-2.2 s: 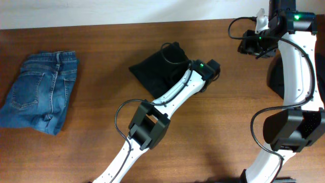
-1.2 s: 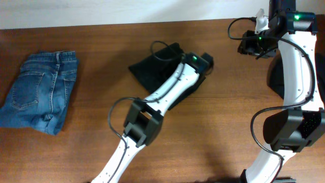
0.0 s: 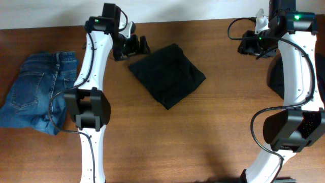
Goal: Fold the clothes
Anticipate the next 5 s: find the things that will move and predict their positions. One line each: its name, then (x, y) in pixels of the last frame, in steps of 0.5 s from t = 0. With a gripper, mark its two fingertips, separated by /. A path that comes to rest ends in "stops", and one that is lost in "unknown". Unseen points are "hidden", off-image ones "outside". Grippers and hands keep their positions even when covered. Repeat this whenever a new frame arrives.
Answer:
folded black garment: (168, 75) (168, 75) (168, 75) (168, 75) (168, 75) (168, 75) (165, 77) (163, 80) (162, 81) (163, 81) (165, 82)
robot's left gripper: (132, 57)/(151, 51) (125, 54)/(145, 52) (125, 61)/(144, 57) (125, 61)/(144, 58) (125, 61)/(145, 58) (125, 61)/(145, 58) (123, 64)/(143, 61) (120, 75)/(141, 71) (125, 72)/(145, 67) (129, 80)/(147, 74) (146, 78)/(149, 77)
robot's right gripper: (238, 50)/(250, 52) (212, 56)/(231, 54) (192, 70)/(206, 62) (189, 62)/(201, 55) (180, 64)/(192, 56) (180, 73)/(192, 66) (181, 76)/(183, 74) (179, 79)/(180, 79) stops

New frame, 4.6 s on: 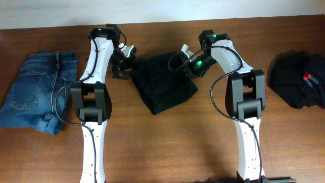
folded black garment: (164, 81) (166, 82) (148, 81) (131, 81) (102, 81) (73, 80) (52, 77) (44, 74) (41, 75) (30, 74) (31, 79)
folded blue jeans: (42, 92) (42, 92) (42, 92) (42, 92) (40, 92) (38, 92) (34, 91) (30, 90) stops
robot's left gripper: (131, 79)/(149, 74) (148, 78)/(148, 78) (143, 79)/(144, 79) (109, 72)/(111, 72) (81, 72)/(83, 72) (49, 72)/(51, 72) (23, 68)/(25, 68) (22, 66)/(25, 66) (21, 62)/(23, 62) (5, 66)/(7, 65) outside/(5, 68)
robot's right gripper: (179, 81)/(180, 80) (179, 81)/(180, 81) (178, 80)/(184, 80) (207, 45)/(214, 45) (210, 44)/(217, 44) stops

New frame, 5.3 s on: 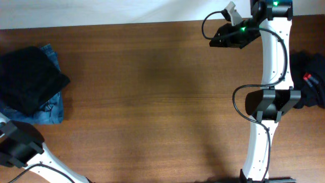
robot's left gripper: outside/(4, 67) (13, 55)/(30, 47) (33, 70)/(46, 61) (44, 100)/(52, 88) (46, 96)/(52, 84) (31, 69)/(41, 65) (12, 53)/(31, 46) (40, 69)/(49, 58) (37, 63)/(48, 53) (50, 50)/(76, 46) (55, 70)/(82, 65)
robot's right gripper: (211, 44)/(218, 45) (211, 44)/(217, 45) (211, 44)/(217, 45) (212, 45)/(218, 45) (212, 45)/(218, 45) (212, 45)/(218, 45) (212, 45)/(218, 45) (212, 45)/(218, 45) (213, 45)/(221, 45) (224, 46)/(237, 45) (245, 43)/(263, 42)

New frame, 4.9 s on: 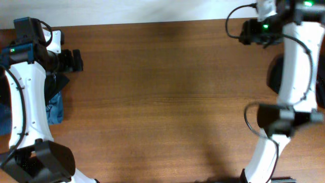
robot's left gripper: (56, 69)/(83, 64) (58, 78)/(88, 76) (67, 113)/(97, 112) (69, 118)/(99, 116) stops
robot's right gripper: (241, 39)/(257, 39) (243, 78)/(260, 78) (236, 106)/(264, 103) (232, 111)/(257, 110) (229, 113)/(253, 112) (237, 104)/(266, 100) (232, 113)/(261, 108) (229, 109)/(257, 105) (228, 111)/(255, 107) stops

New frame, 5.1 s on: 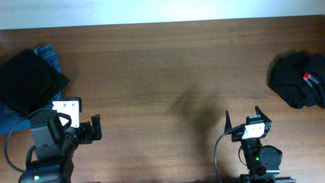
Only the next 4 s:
robot's left gripper: (69, 118)/(99, 117) (75, 127)/(104, 126) (79, 114)/(108, 117) (80, 117)/(108, 118) stops

